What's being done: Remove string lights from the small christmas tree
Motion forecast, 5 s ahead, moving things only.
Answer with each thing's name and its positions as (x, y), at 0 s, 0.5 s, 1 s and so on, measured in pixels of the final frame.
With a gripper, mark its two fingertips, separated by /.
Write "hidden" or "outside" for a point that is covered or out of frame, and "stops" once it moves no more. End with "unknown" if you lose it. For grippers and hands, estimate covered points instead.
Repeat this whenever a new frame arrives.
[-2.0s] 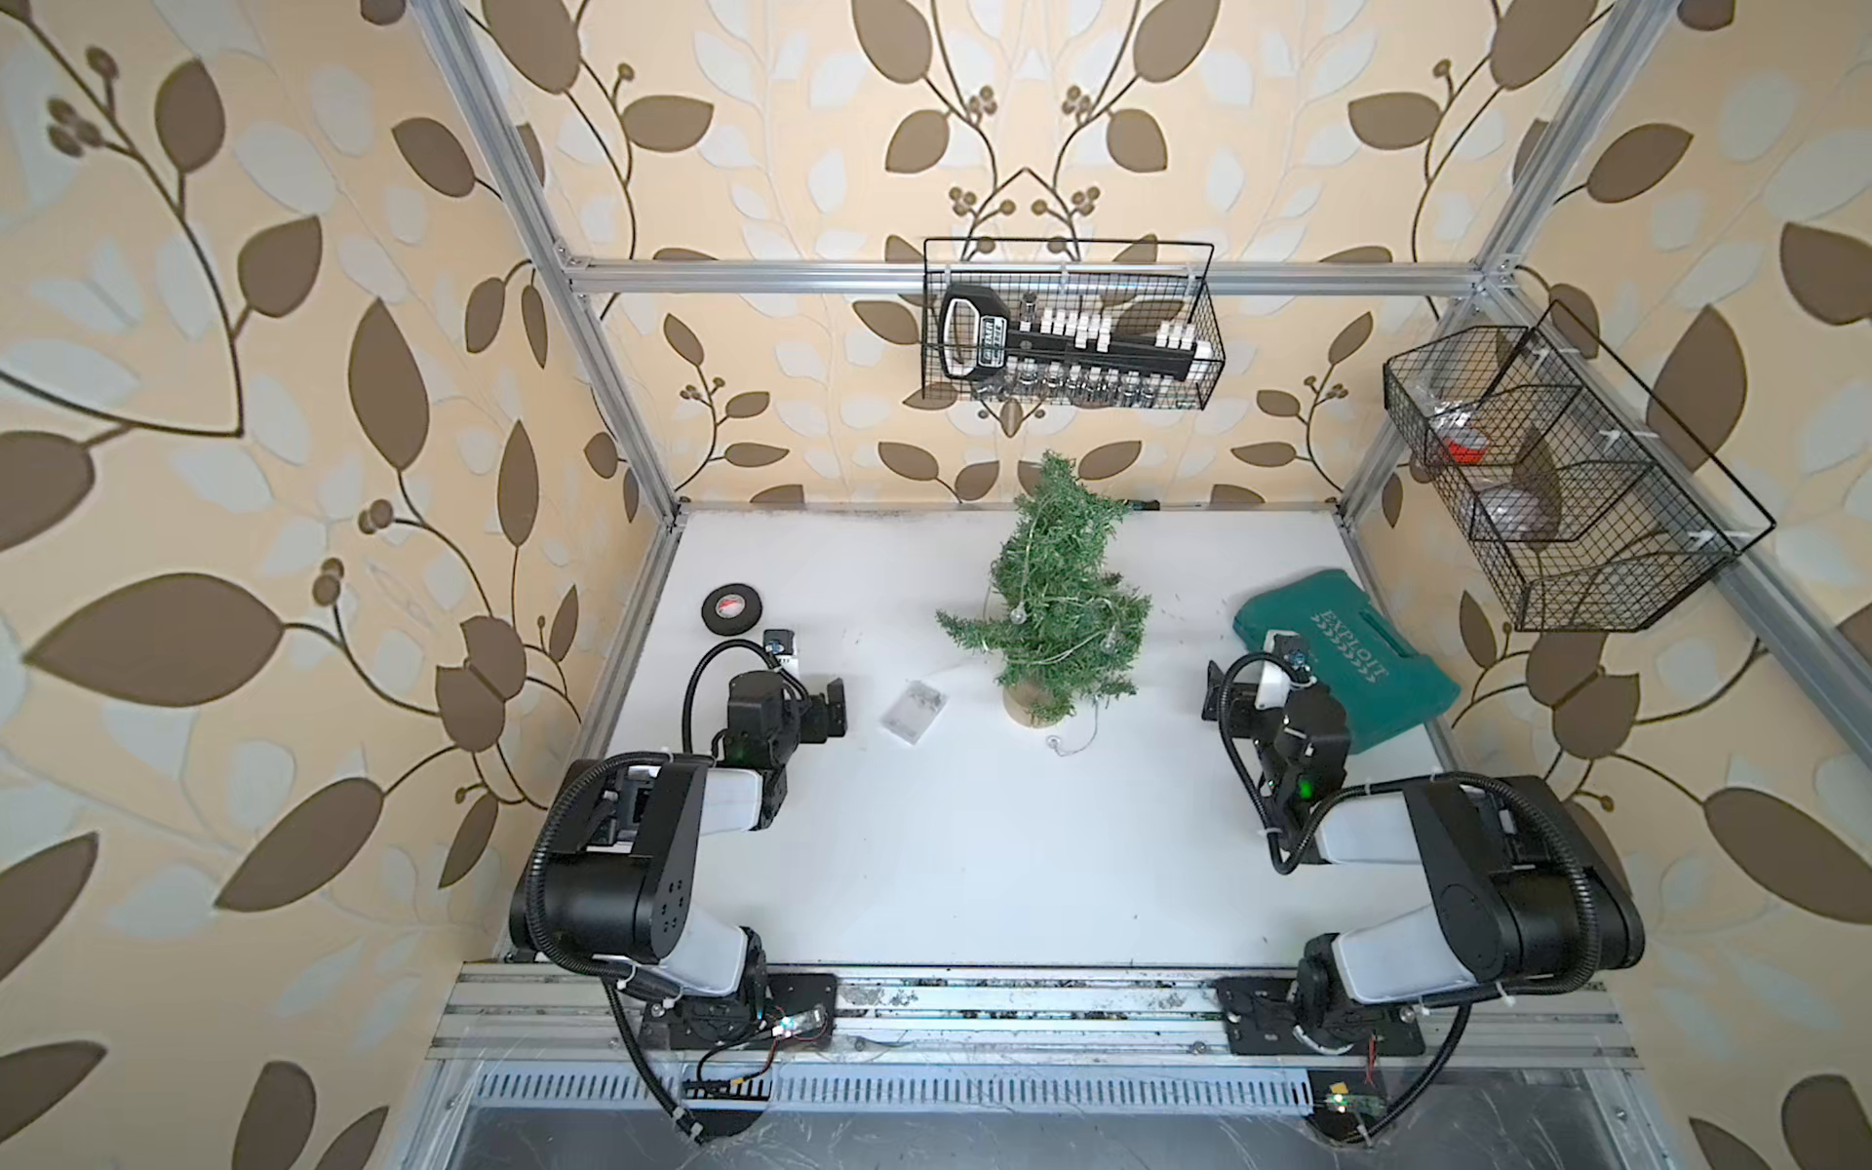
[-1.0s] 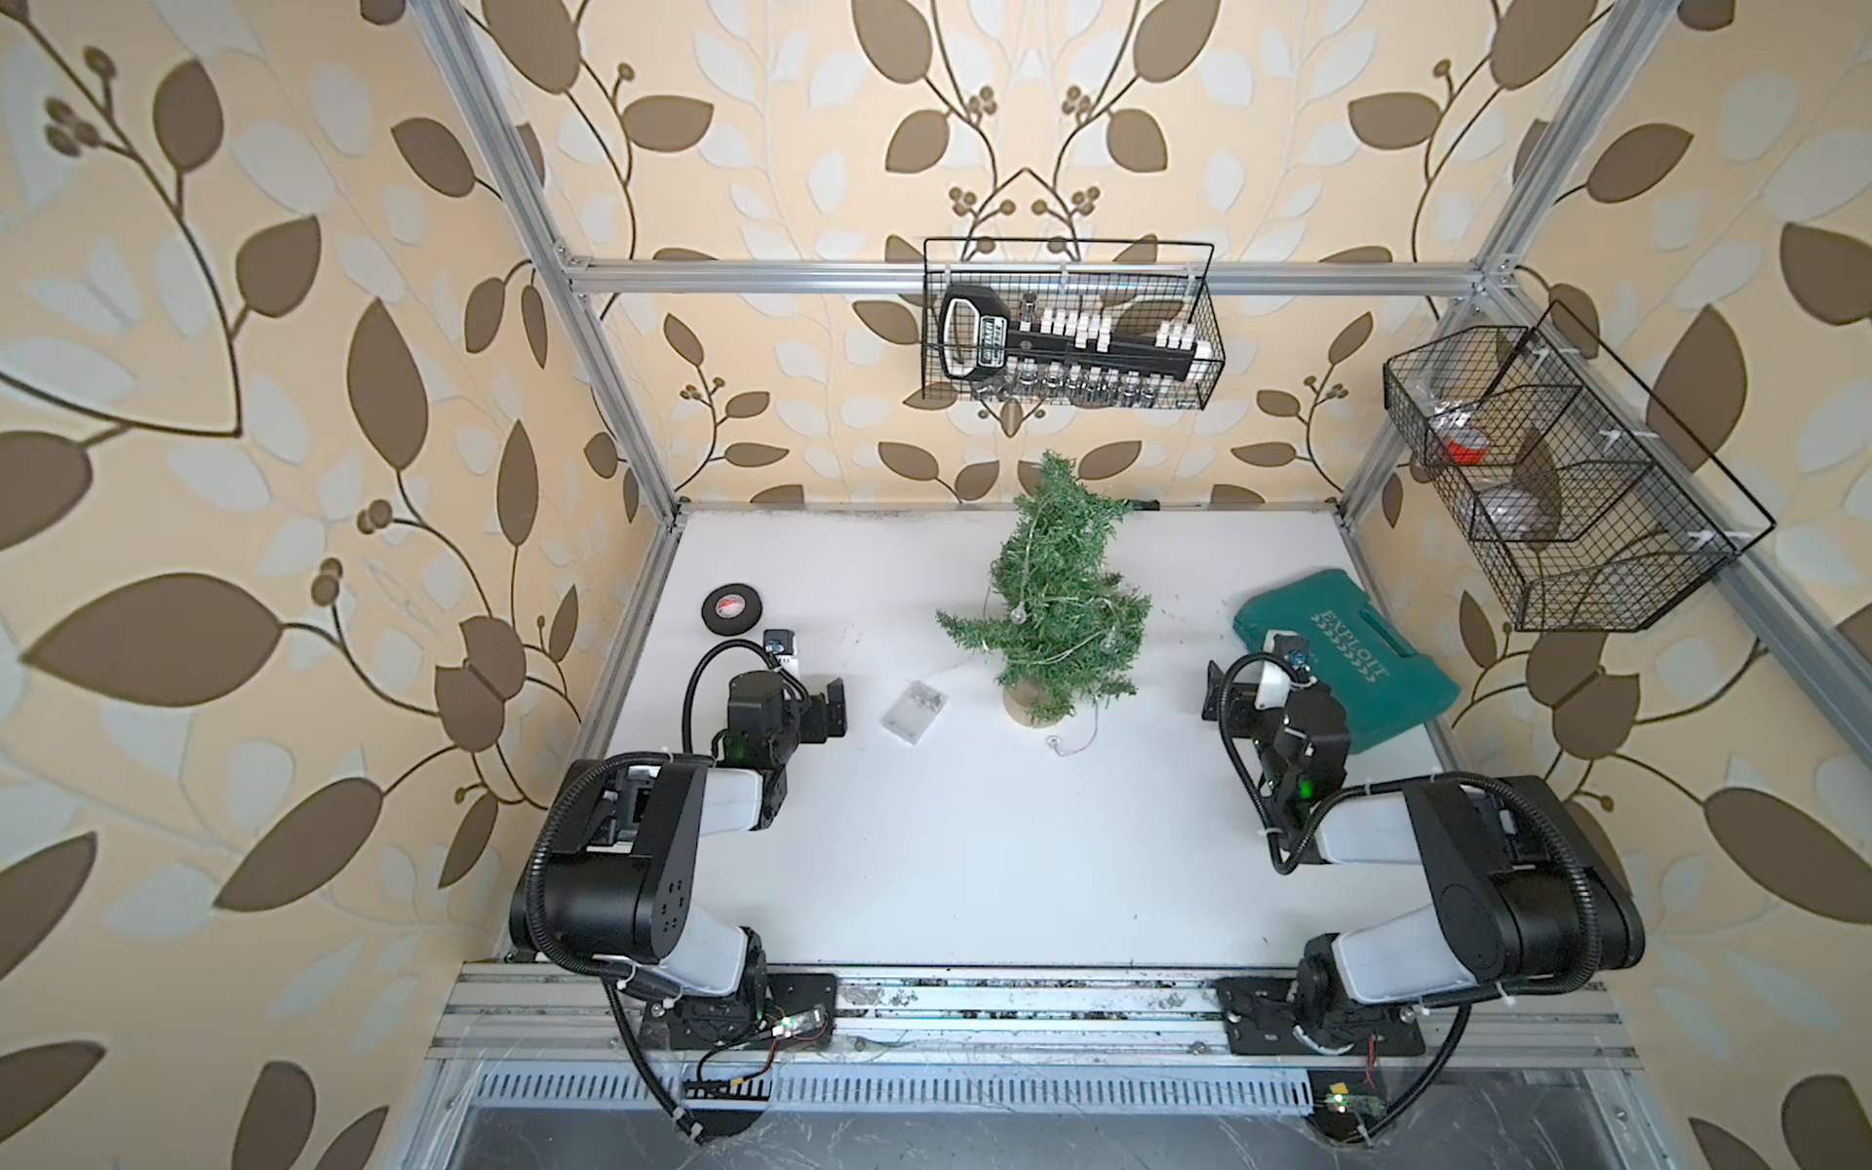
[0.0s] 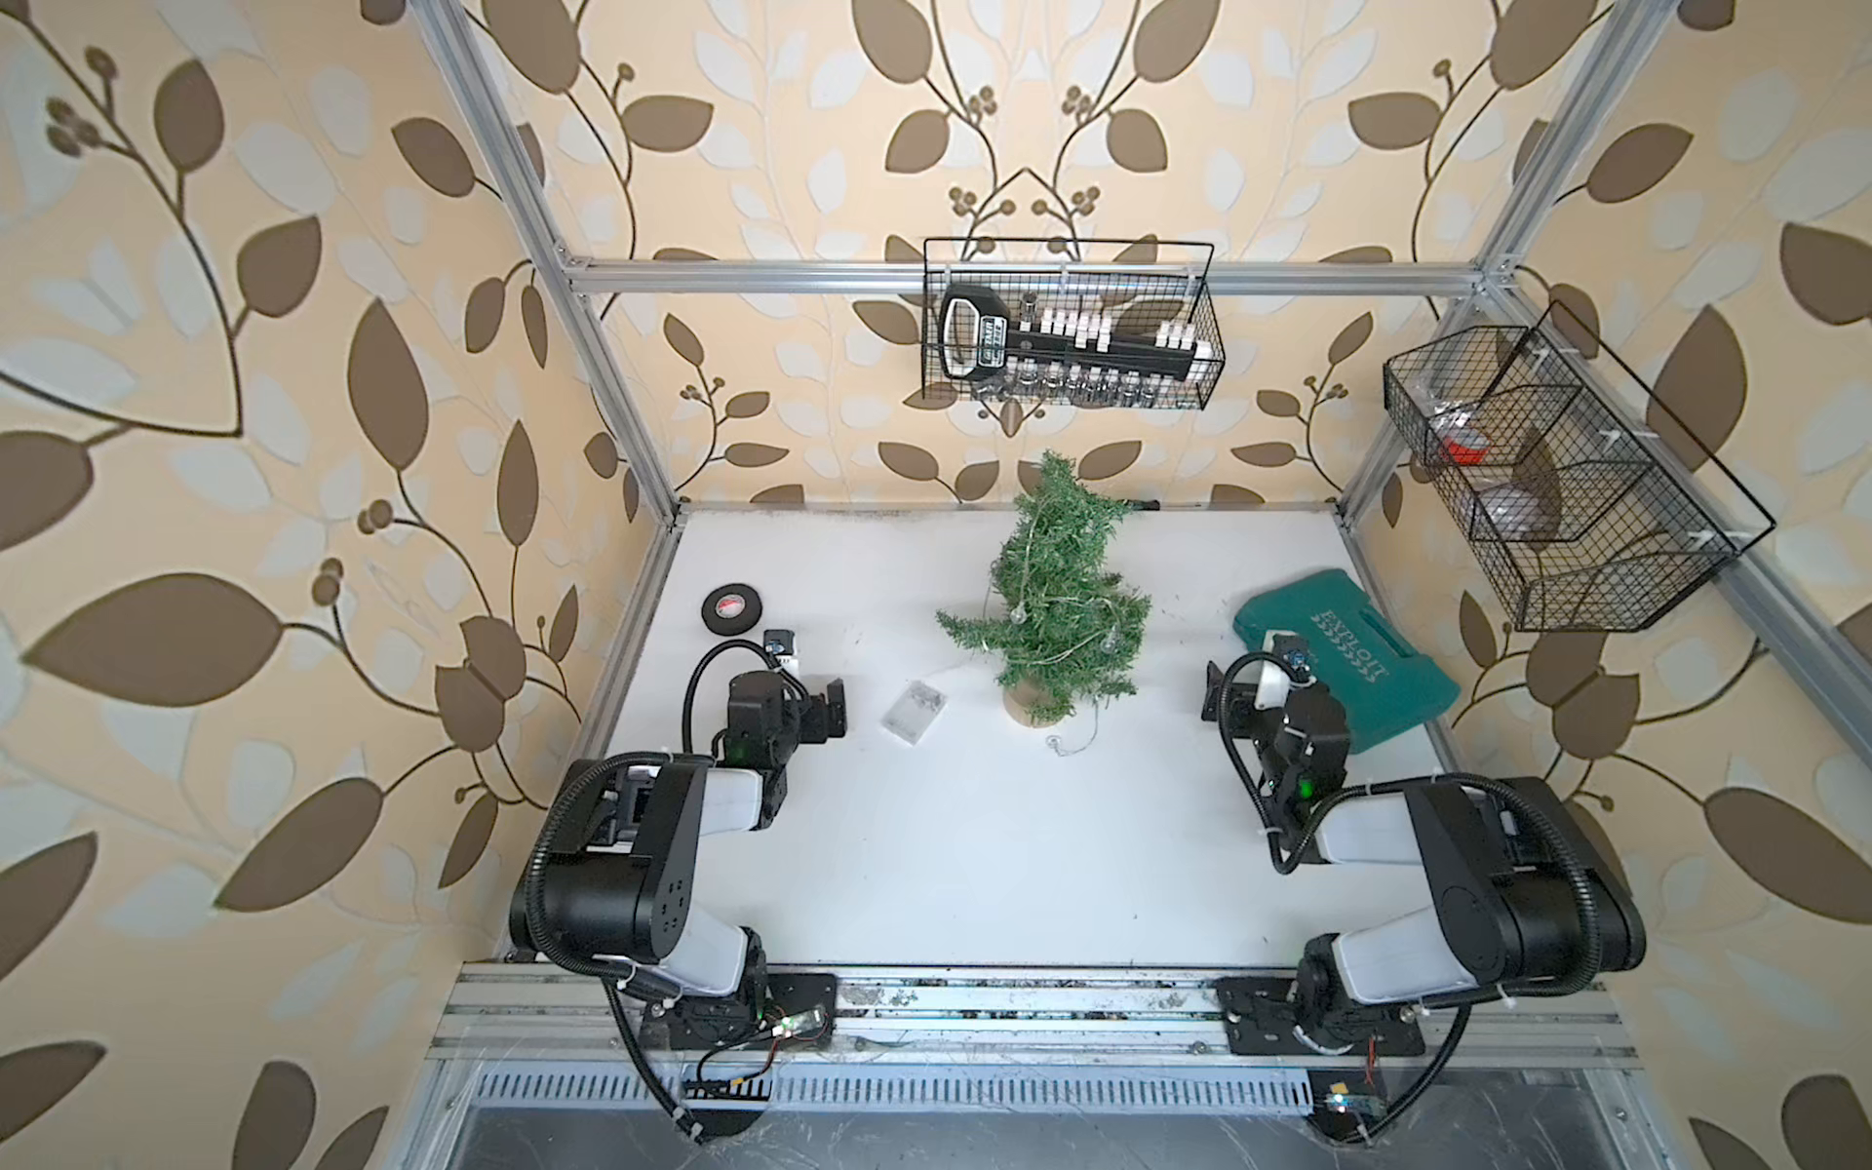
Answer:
clear string lights: (1047, 623) (1047, 623) (1047, 623) (1047, 623) (1047, 623) (1049, 623) (1055, 621) (1065, 613) (1074, 592) stops
robot's left gripper: (771, 684)/(838, 685) (759, 639)/(829, 636) (765, 650)/(831, 616) (783, 753)/(844, 712) (776, 793)/(836, 748) (811, 792)/(874, 751) (830, 777)/(890, 736) (846, 759)/(903, 724) (846, 737)/(904, 707) (846, 734)/(903, 707) (855, 693)/(909, 667)
robot's right gripper: (1211, 666)/(1283, 669) (1237, 562)/(1314, 576) (1222, 631)/(1281, 672) (1135, 751)/(1185, 769) (1087, 746)/(1127, 756) (1082, 722)/(1099, 726) (1114, 717)/(1116, 717) (1219, 631)/(1221, 632) (1279, 454)/(1281, 455) (1200, 442)/(1201, 443) (1219, 498)/(1220, 499)

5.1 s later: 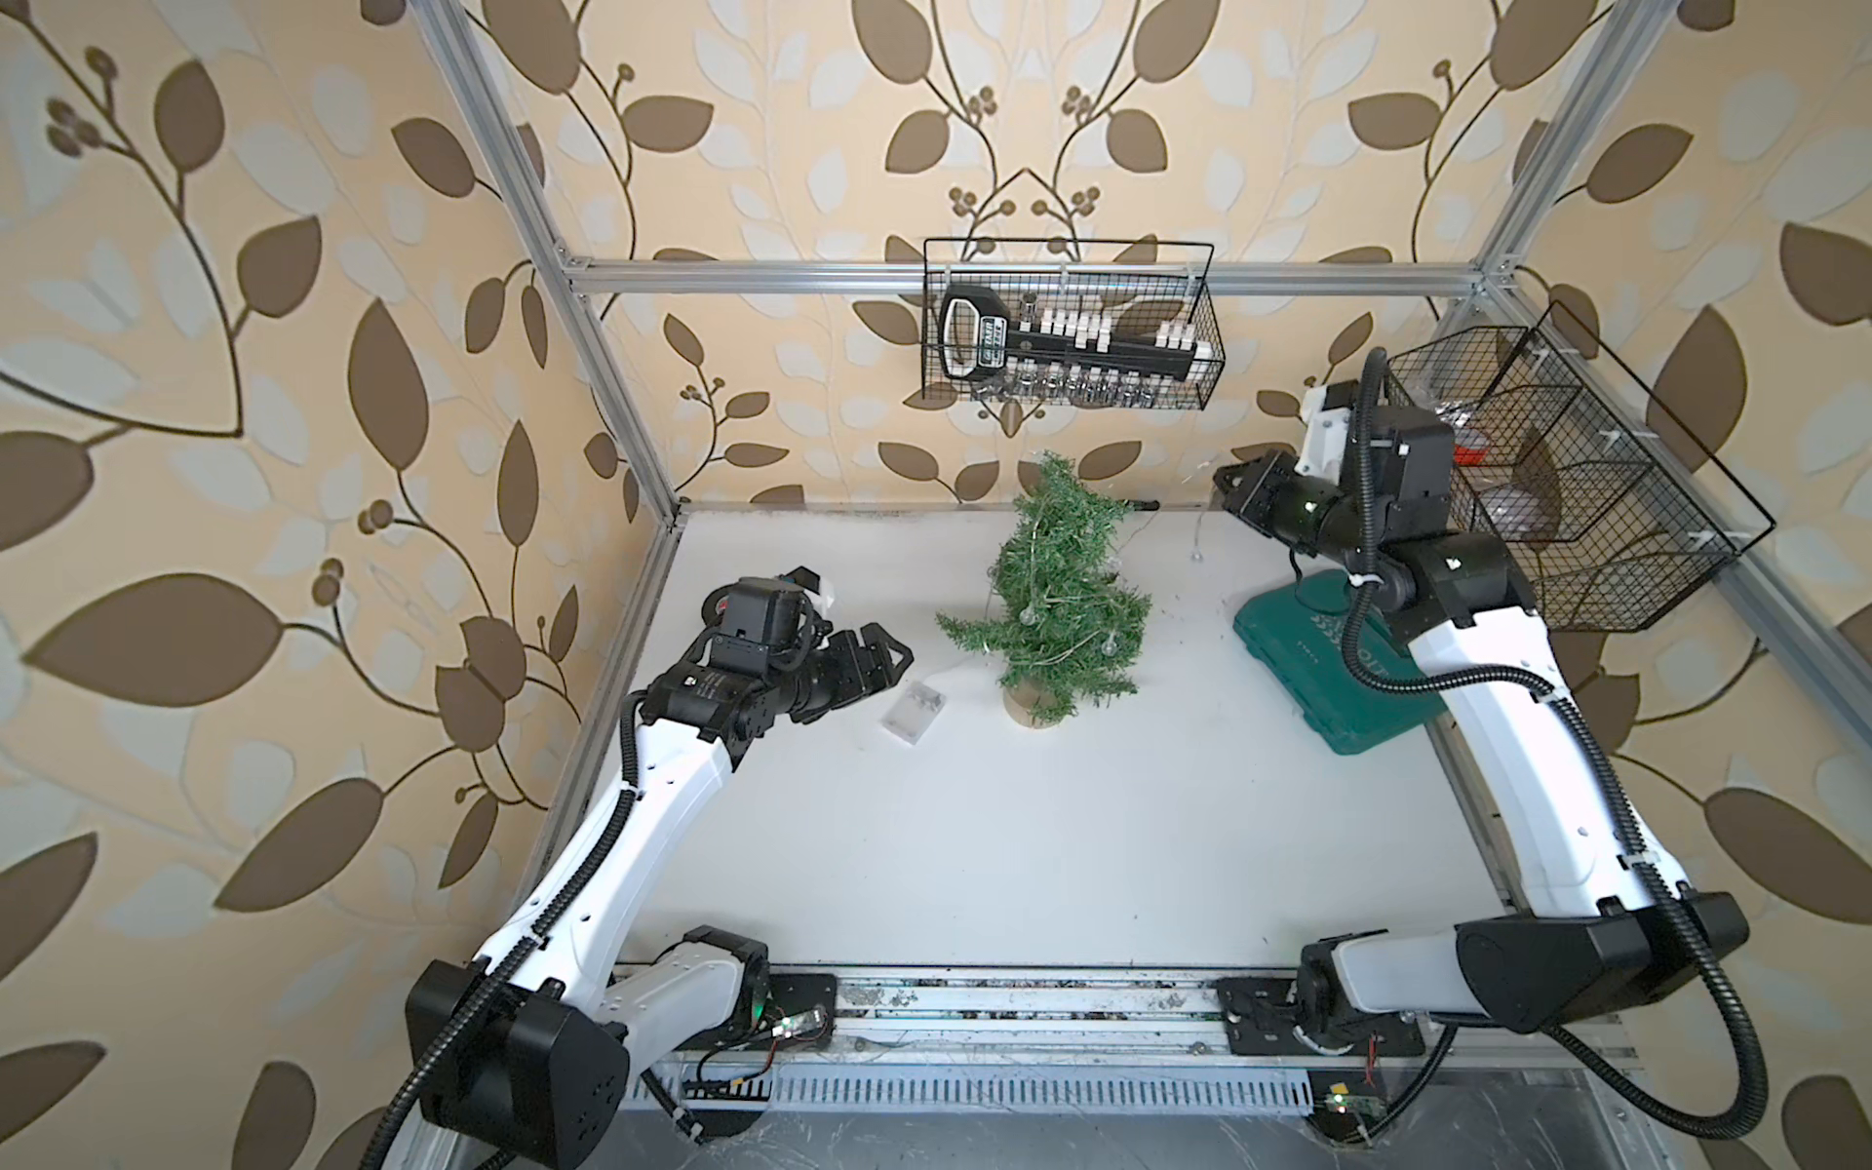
clear string lights: (1071, 588) (1050, 570) (1041, 567) (1039, 567) (1038, 567) (1036, 567) (1025, 567) (1005, 540) (988, 590) (976, 642) (985, 670)
robot's left gripper: (854, 681)/(910, 656) (868, 546)/(929, 520) (949, 439)/(995, 435) (986, 399)/(1029, 405) (999, 401)/(1014, 403) (1001, 390)/(1003, 390) (958, 380)/(960, 380) (935, 244)/(937, 243) (875, 359)/(877, 358) (855, 571)/(858, 569) (895, 681)/(897, 680)
robot's right gripper: (1218, 473)/(1219, 474) (1084, 354)/(1086, 355) (1019, 335)/(1020, 335) (1013, 340)/(1014, 340) (1010, 352)/(1011, 353) (1015, 353)/(1017, 354) (1092, 357)/(1107, 371) (1144, 433)/(1159, 446) (1178, 443)/(1194, 455) (1145, 570)/(1162, 577) (1035, 682)/(1060, 687)

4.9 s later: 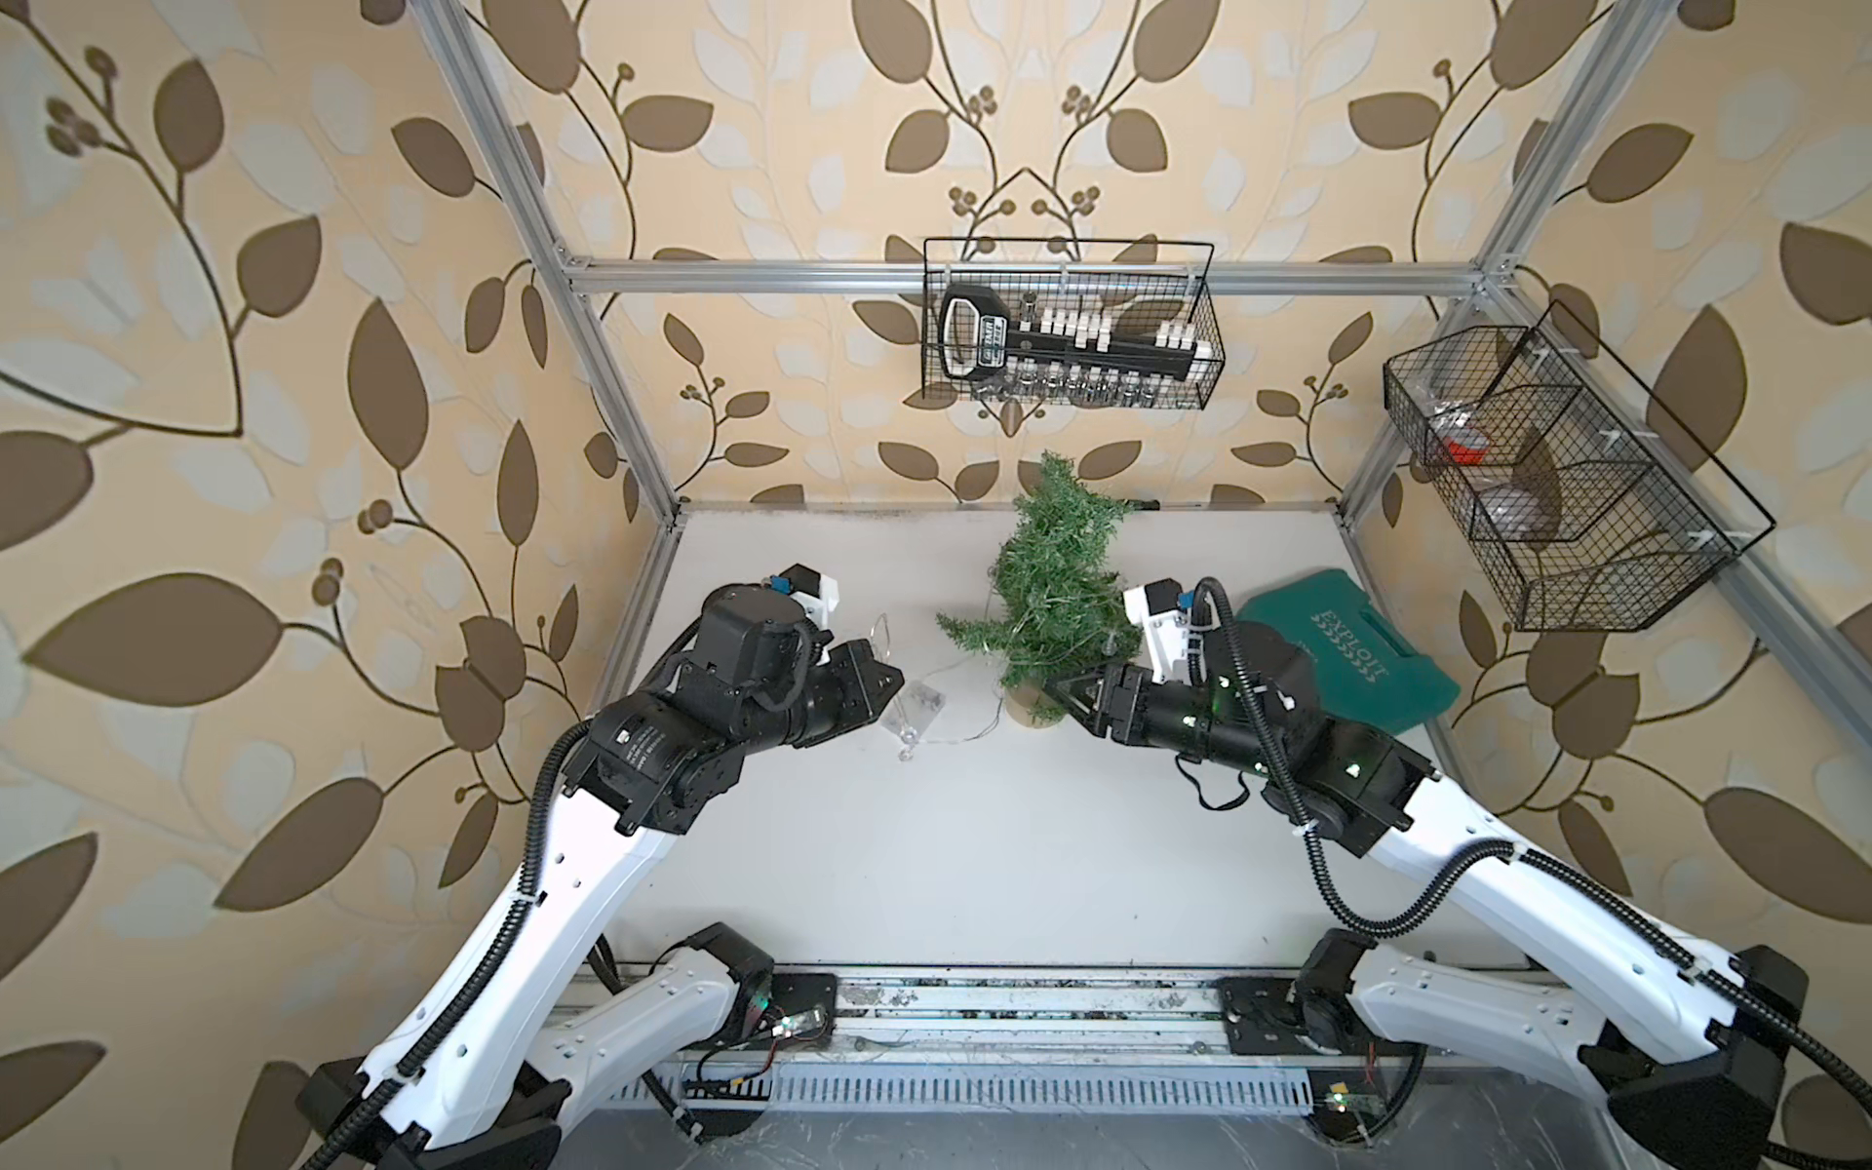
clear string lights: (986, 670) (983, 670) (980, 670) (982, 667) (994, 658) (1014, 651) (1020, 649) (1042, 607) (1056, 555) (1034, 527) (995, 525)
robot's left gripper: (897, 678)/(898, 677) (894, 684)/(896, 683) (892, 685)/(894, 684) (896, 685)/(898, 684) (901, 672)/(903, 672) (930, 634)/(932, 633) (947, 634)/(949, 634) (968, 581)/(970, 581) (997, 473)/(998, 472) (969, 379)/(970, 378) (879, 379)/(881, 378)
robot's right gripper: (1045, 683)/(1070, 688) (994, 657)/(1023, 667) (980, 622)/(1010, 633) (980, 617)/(994, 622) (1025, 616)/(1027, 617) (1089, 589)/(1090, 590) (1108, 586)/(1109, 586) (1203, 539)/(1205, 540) (1216, 429)/(1217, 429) (1167, 331)/(1168, 332) (997, 299)/(998, 300)

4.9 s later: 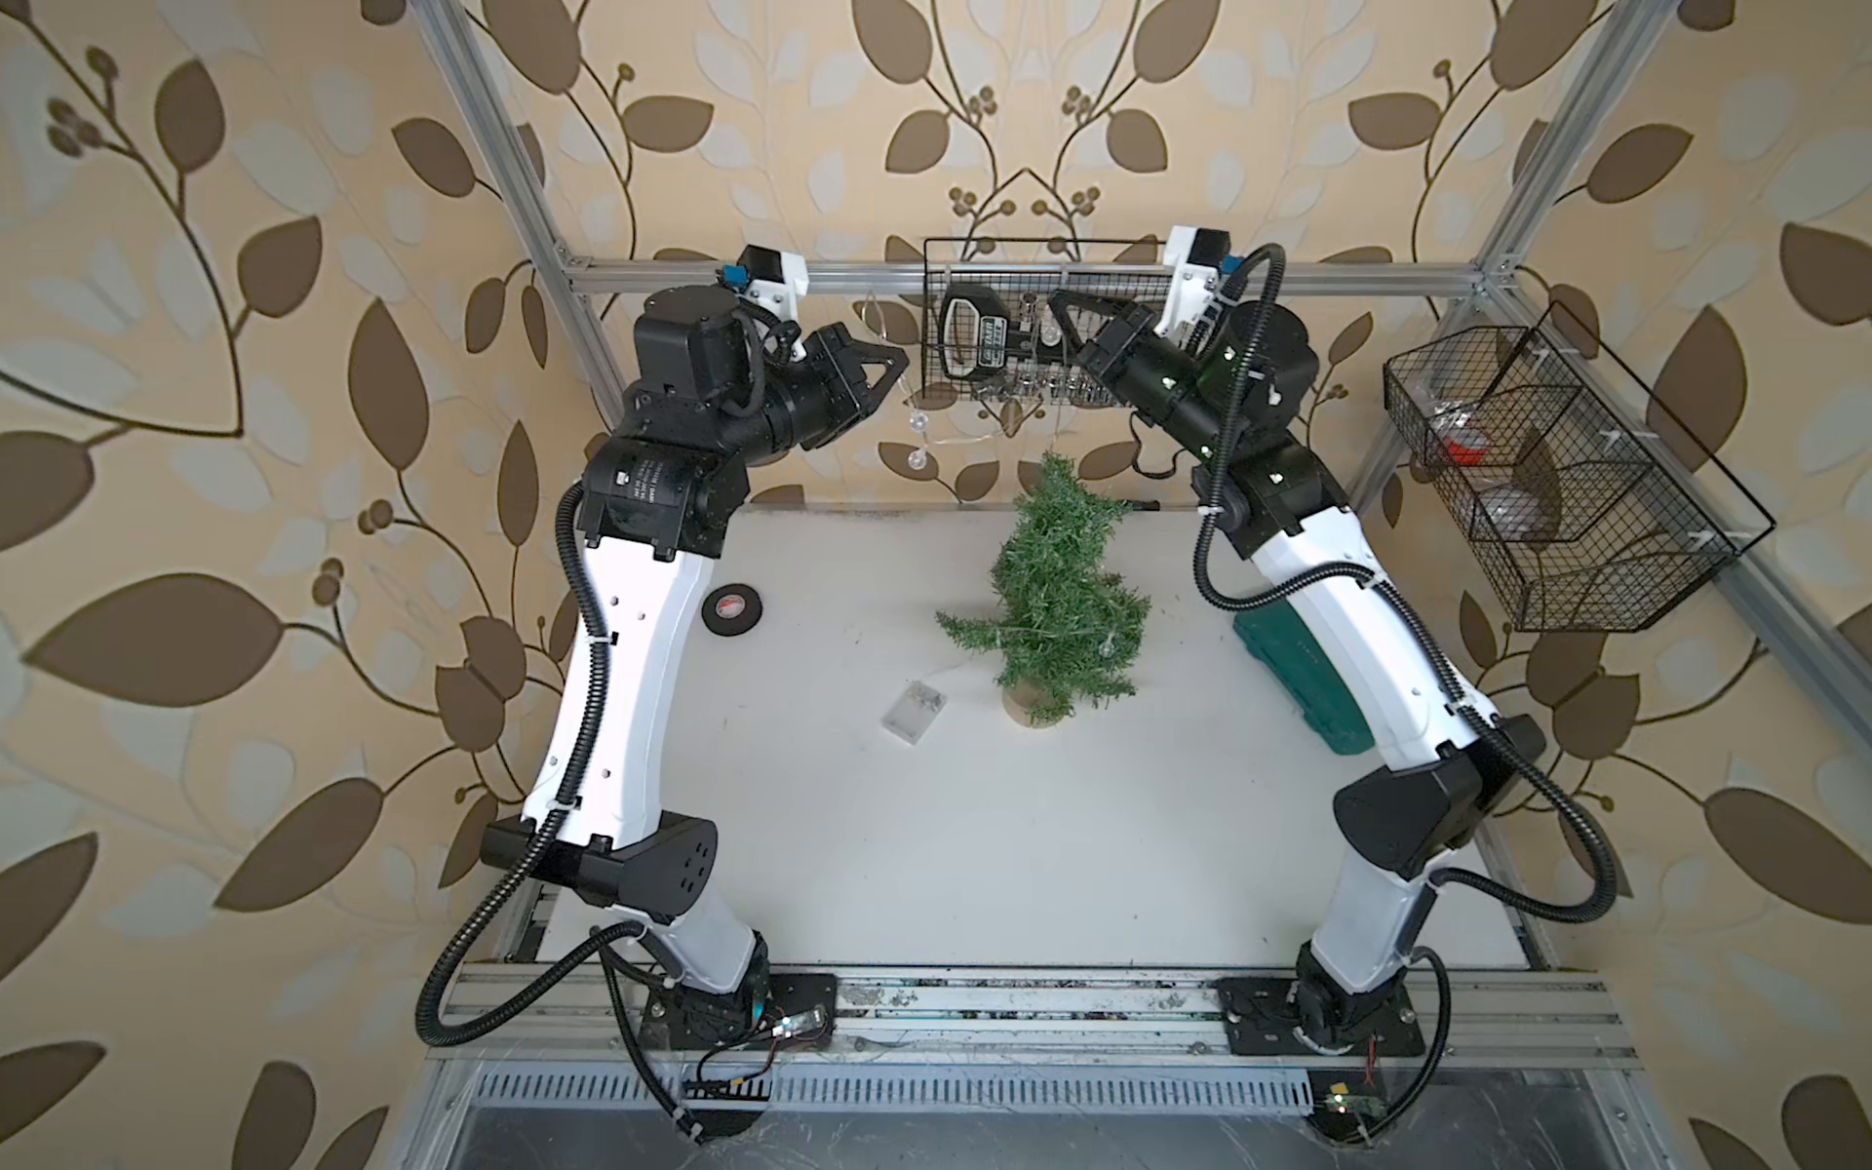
clear string lights: (1006, 515) (965, 552) (956, 570) (956, 581) (959, 588) (954, 582) (922, 590) (870, 605) (834, 630) (848, 702) (857, 736)
robot's left gripper: (899, 357)/(900, 356) (874, 490)/(880, 487) (927, 495)/(952, 496) (931, 474)/(963, 479) (936, 457)/(956, 460) (931, 455)/(947, 456) (877, 476)/(893, 476) (809, 463)/(826, 460) (721, 377)/(739, 371) (803, 552)/(815, 543) (808, 616)/(819, 607)
robot's right gripper: (1054, 294)/(1054, 295) (919, 346)/(919, 347) (912, 377)/(913, 378) (911, 378)/(912, 379) (911, 397)/(912, 398) (916, 395)/(917, 396) (944, 377)/(958, 392) (1019, 359)/(1034, 373) (1098, 490)/(1115, 501) (1059, 689)/(1076, 694) (981, 753)/(1009, 764)

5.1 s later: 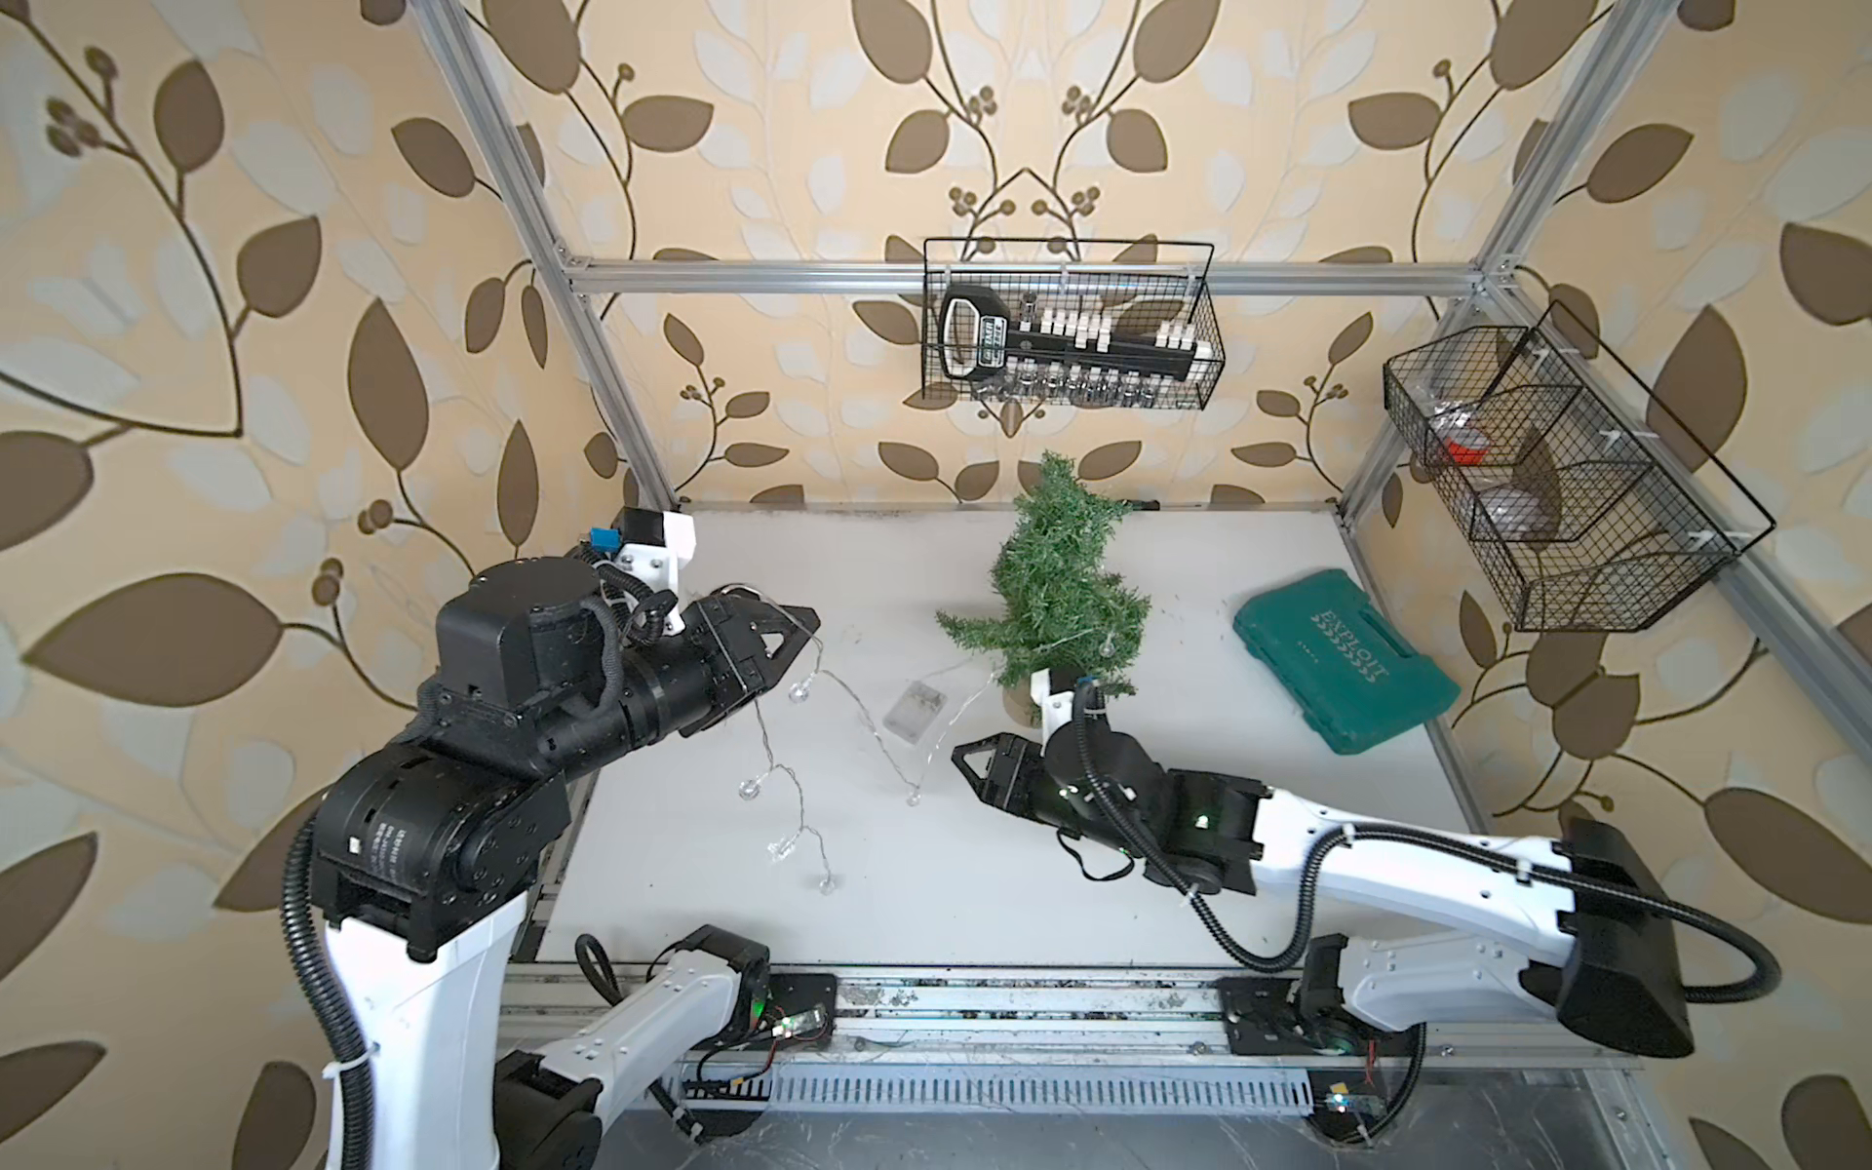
clear string lights: (857, 740) (855, 738) (869, 733) (959, 668) (977, 620) (977, 567) (960, 528) (922, 526) (949, 549) (957, 556) (968, 554)
robot's left gripper: (808, 624)/(820, 615) (813, 631)/(824, 622) (815, 625)/(826, 617) (851, 587)/(861, 578) (873, 551)/(881, 540) (881, 476)/(889, 466) (858, 399)/(867, 389) (847, 393)/(855, 383) (967, 449)/(978, 446) (995, 446)/(1012, 445) (1014, 443)/(1023, 443)
robot's right gripper: (956, 753)/(987, 764) (906, 717)/(924, 726) (950, 663)/(952, 664) (1138, 618)/(1139, 618) (1220, 522)/(1222, 523) (1186, 402)/(1188, 403) (1144, 335)/(1145, 336) (1020, 324)/(1021, 326) (983, 322)/(984, 323) stops

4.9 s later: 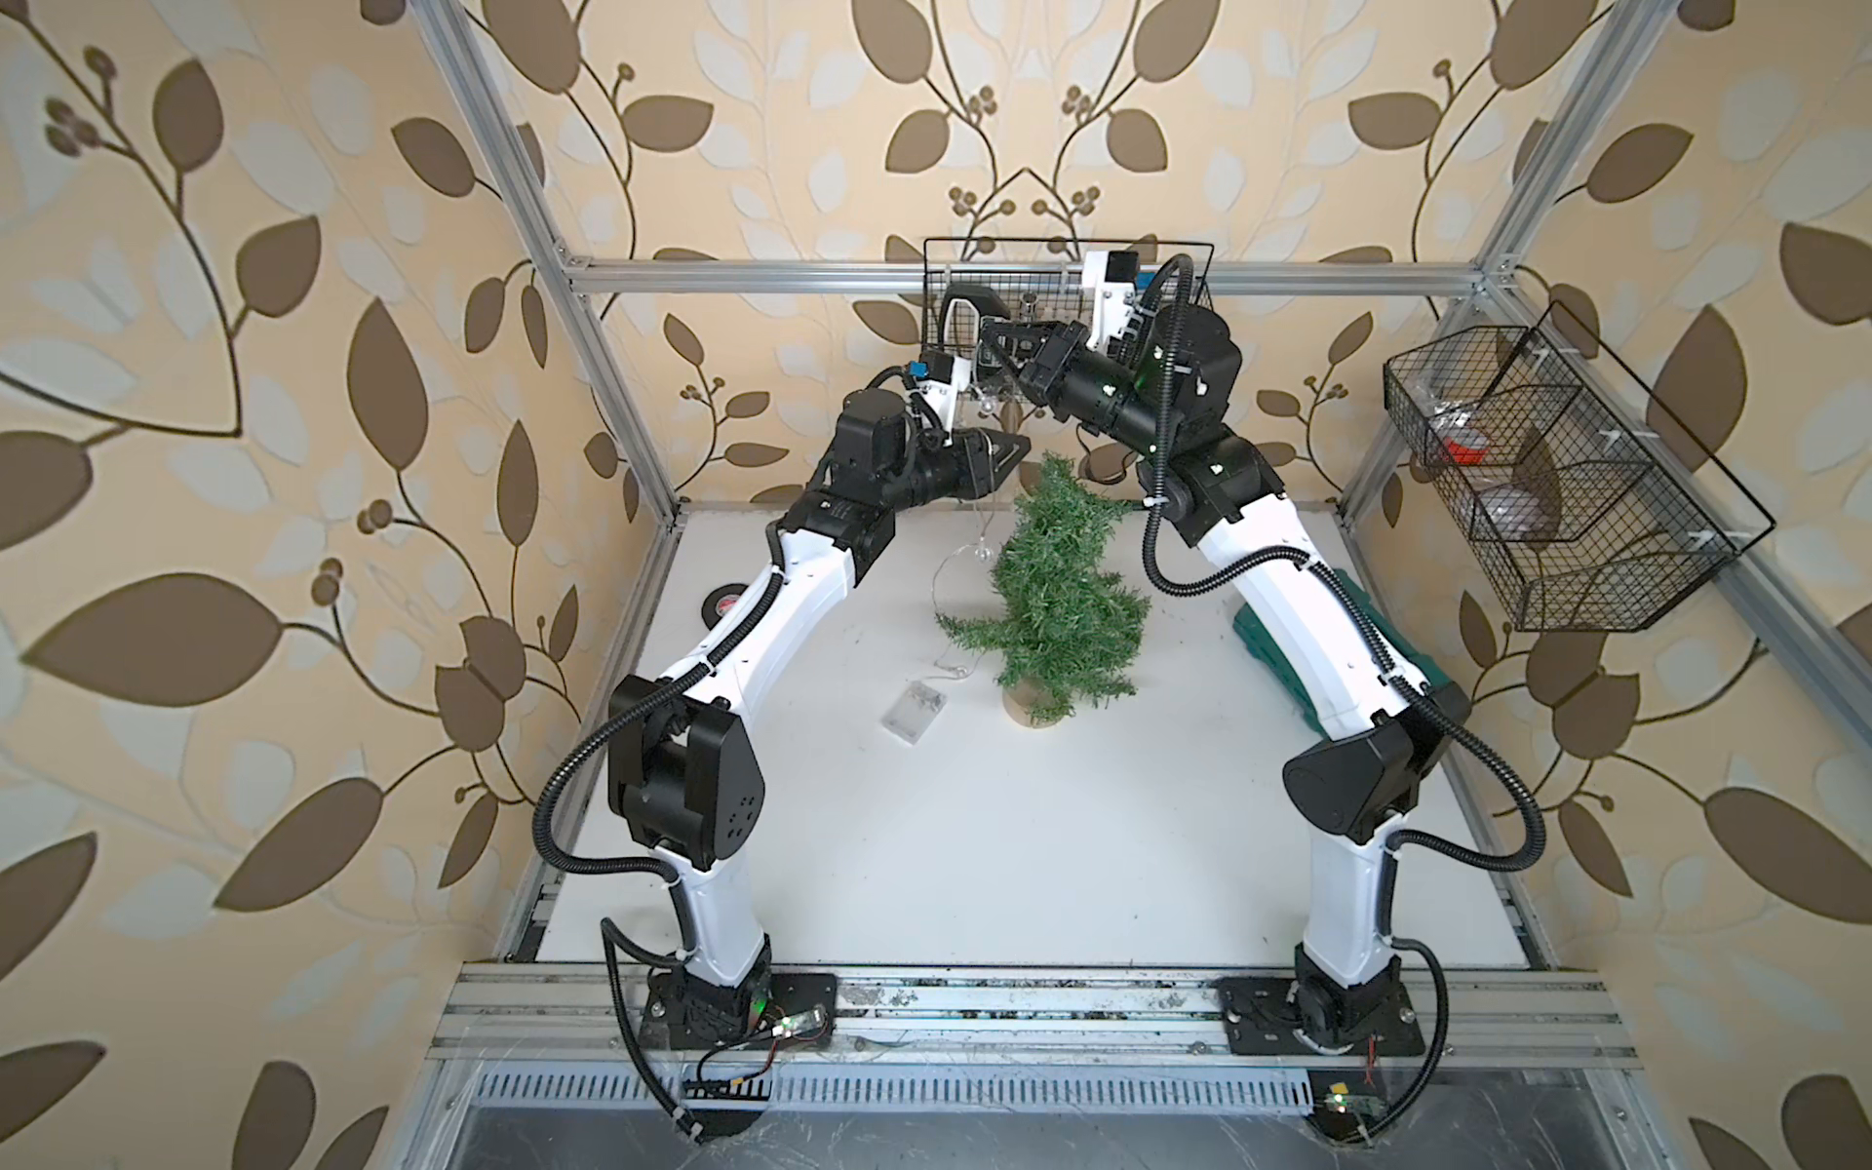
clear string lights: (968, 556) (968, 549) (940, 545) (850, 570) (794, 638) (851, 720) (870, 767) stops
robot's left gripper: (1010, 440)/(1025, 440) (1012, 434)/(1013, 434) (956, 418)/(958, 418) (800, 404)/(802, 403) (748, 482)/(750, 481) (805, 605)/(807, 603) (858, 727)/(860, 726) (861, 717)/(863, 716) (876, 683)/(898, 677) (822, 741)/(862, 735) (866, 777)/(898, 769)
robot's right gripper: (987, 326)/(987, 327) (996, 332)/(997, 333) (1035, 306)/(1048, 332) (1139, 332)/(1151, 361) (1177, 422)/(1191, 450) (1187, 546)/(1207, 570) (1180, 735)/(1210, 757) (1178, 784)/(1211, 804) (1176, 770)/(1208, 789) (1177, 764)/(1209, 783) (1162, 758)/(1184, 772)

